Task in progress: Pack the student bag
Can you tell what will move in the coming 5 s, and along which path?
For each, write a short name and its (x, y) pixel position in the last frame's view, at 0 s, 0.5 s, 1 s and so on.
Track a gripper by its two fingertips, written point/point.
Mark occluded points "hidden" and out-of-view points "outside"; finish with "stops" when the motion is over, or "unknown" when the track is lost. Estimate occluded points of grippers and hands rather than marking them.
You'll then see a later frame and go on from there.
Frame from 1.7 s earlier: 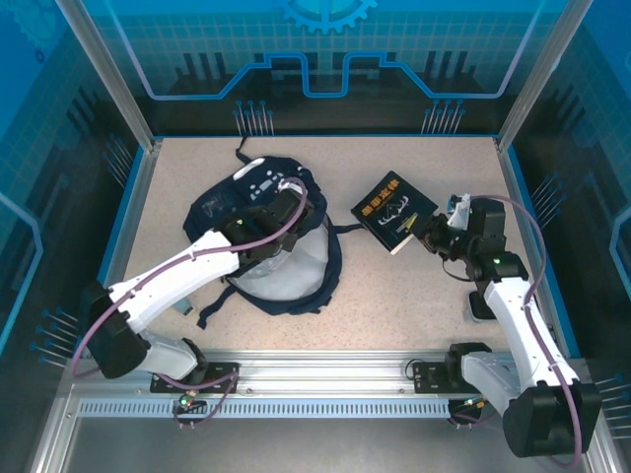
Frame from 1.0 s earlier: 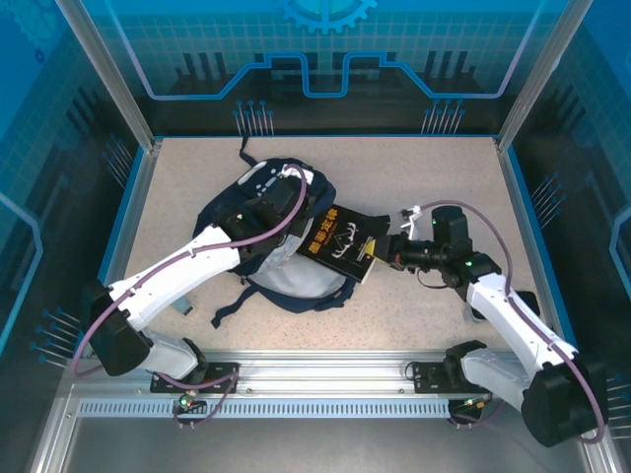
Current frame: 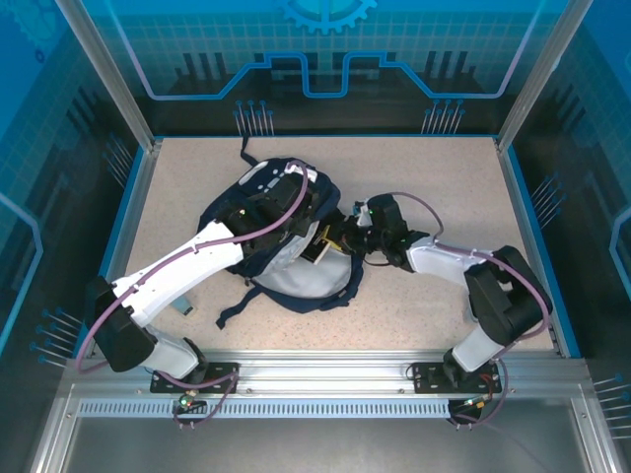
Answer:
navy blue backpack: (283, 236) (283, 235) (283, 235) (283, 236) (283, 237) (283, 237) (300, 230) (330, 214) stops
robot's left gripper: (296, 204)/(297, 204) (295, 205)/(296, 205) (295, 205)/(295, 205) (295, 219)/(303, 221) (237, 243)/(266, 234) (241, 264)/(263, 251) (291, 258)/(308, 250) (327, 244)/(347, 236) (264, 259)/(290, 243) (252, 264)/(278, 247) (251, 266)/(277, 249)
robot's right gripper: (324, 236)/(326, 238) (297, 227)/(302, 233) (295, 230)/(305, 245) (347, 244)/(361, 258) (362, 229)/(383, 239) (332, 238)/(353, 244) (358, 226)/(378, 234) (373, 240)/(397, 245) (340, 281)/(357, 278) (332, 280)/(342, 277) (337, 281)/(348, 279)

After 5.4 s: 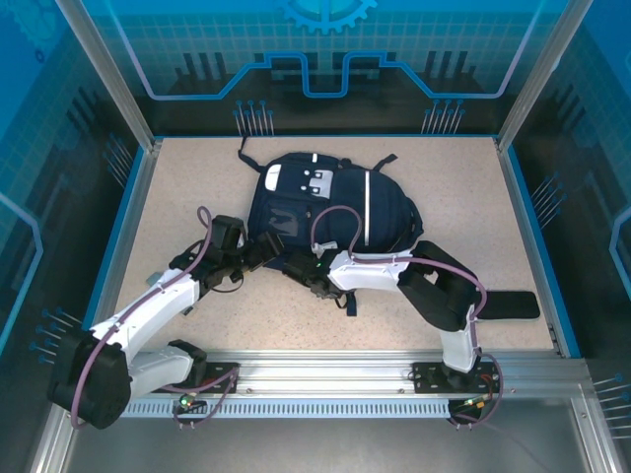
navy blue backpack: (331, 214) (331, 214) (331, 214) (331, 214) (331, 214) (330, 213) (323, 211) (307, 207) stops
robot's left gripper: (251, 264)/(277, 247) (251, 264)/(277, 246) (253, 263)/(279, 246) (272, 273)/(292, 258) (294, 278)/(305, 269) (291, 269)/(294, 267) (275, 261)/(283, 254) (264, 269)/(276, 257) (280, 268)/(290, 256) (288, 260)/(290, 258) (286, 261)/(288, 259)
robot's right gripper: (335, 281)/(343, 279) (336, 281)/(348, 279) (345, 277)/(347, 277) (338, 279)/(340, 279) (335, 277)/(336, 277) (364, 271)/(366, 271) (367, 270)/(368, 270) (311, 271)/(312, 270) (308, 274)/(309, 274) (329, 270)/(330, 270) (345, 270)/(354, 268)

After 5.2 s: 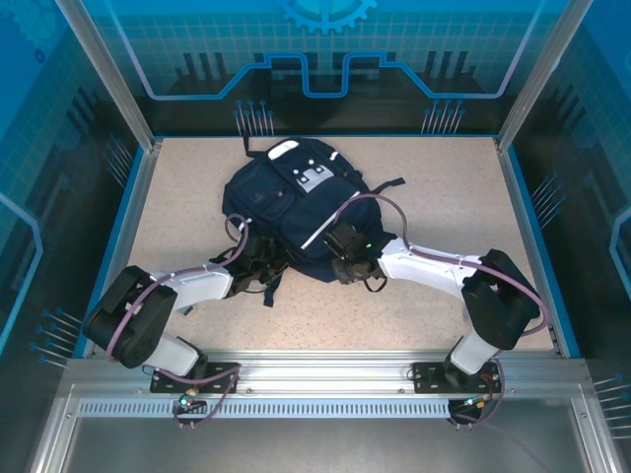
navy blue backpack: (304, 207) (304, 207) (303, 208) (300, 210) (300, 212) (300, 214) (301, 216) (321, 218) (341, 221) (345, 222) (346, 220)
robot's left gripper: (286, 261)/(288, 259) (285, 261)/(287, 259) (283, 259)/(284, 257) (274, 261)/(277, 259) (272, 262)/(275, 259) (270, 261)/(272, 259) (266, 254)/(269, 252) (275, 239)/(287, 232) (267, 265)/(280, 253) (281, 265)/(283, 263) (282, 259)/(283, 258)
robot's right gripper: (344, 271)/(355, 267) (346, 268)/(348, 267) (365, 262)/(366, 262) (350, 272)/(358, 269) (353, 269)/(354, 269) (369, 261)/(370, 261) (326, 290)/(327, 290) (309, 293)/(310, 293) (300, 283)/(301, 283) (306, 281)/(306, 281) (357, 276)/(357, 276)

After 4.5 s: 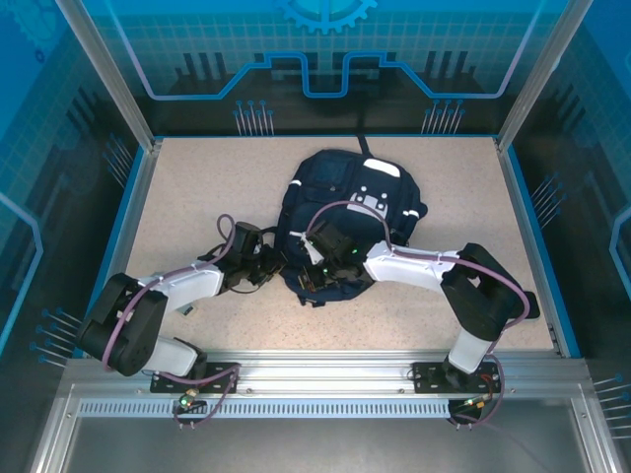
navy blue backpack: (345, 222) (346, 220) (342, 218) (336, 216) (336, 216) (335, 216) (334, 217) (329, 218) stops
robot's left gripper: (280, 266)/(283, 262) (282, 259)/(283, 258) (256, 252)/(267, 241) (266, 260)/(275, 247) (275, 263)/(283, 252) (280, 259)/(280, 258) (274, 257)/(275, 256) (269, 261)/(270, 260) (265, 269)/(273, 262) (275, 241)/(300, 242) (317, 247)/(333, 264)
robot's right gripper: (305, 281)/(306, 281) (356, 276)/(357, 276) (332, 277)/(332, 277) (306, 273)/(307, 273) (306, 274)/(306, 274) (323, 277)/(324, 276) (366, 271)/(367, 271) (379, 261)/(380, 260) (378, 251)/(383, 251) (373, 229)/(396, 231) (378, 225)/(403, 233)

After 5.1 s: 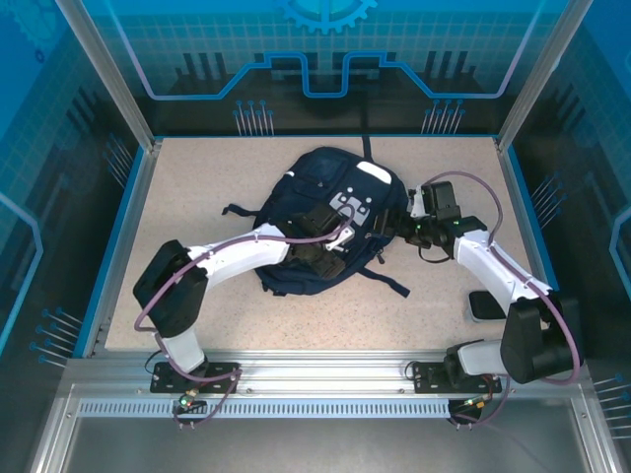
robot's left gripper: (318, 248)/(334, 266) (324, 250)/(328, 257) (319, 243)/(321, 246) (317, 240)/(319, 242) (317, 240)/(318, 242) (317, 240)/(318, 242) (320, 240)/(321, 242) (324, 241)/(325, 242) (325, 241)/(326, 242) (324, 243)/(325, 244) (308, 240)/(327, 248)
robot's right gripper: (379, 225)/(404, 233) (378, 227)/(402, 234) (365, 221)/(381, 224) (361, 227)/(371, 227) (358, 231)/(366, 230) (362, 232)/(363, 232) (346, 252)/(346, 252) (343, 247)/(354, 246) (350, 220)/(361, 227) (334, 227)/(343, 237) (332, 232)/(333, 233)

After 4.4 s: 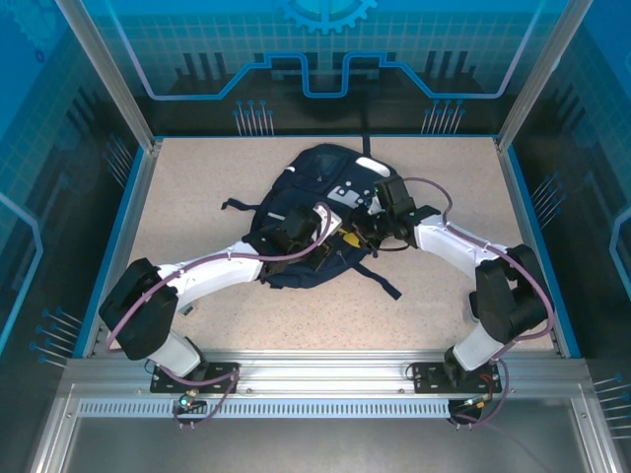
robot's left gripper: (324, 242)/(326, 243) (311, 236)/(329, 247) (316, 259)/(329, 257) (325, 260)/(331, 258) (327, 258)/(330, 257) (325, 257)/(327, 256) (317, 260)/(317, 260) (290, 267)/(296, 265) (324, 262)/(336, 264) (329, 267)/(340, 269) (324, 264)/(331, 265)
robot's right gripper: (335, 227)/(344, 237) (332, 233)/(333, 234) (329, 230)/(330, 231) (329, 230)/(330, 231) (329, 230)/(329, 230) (328, 230)/(328, 230) (333, 232)/(334, 232) (343, 231)/(344, 232) stops

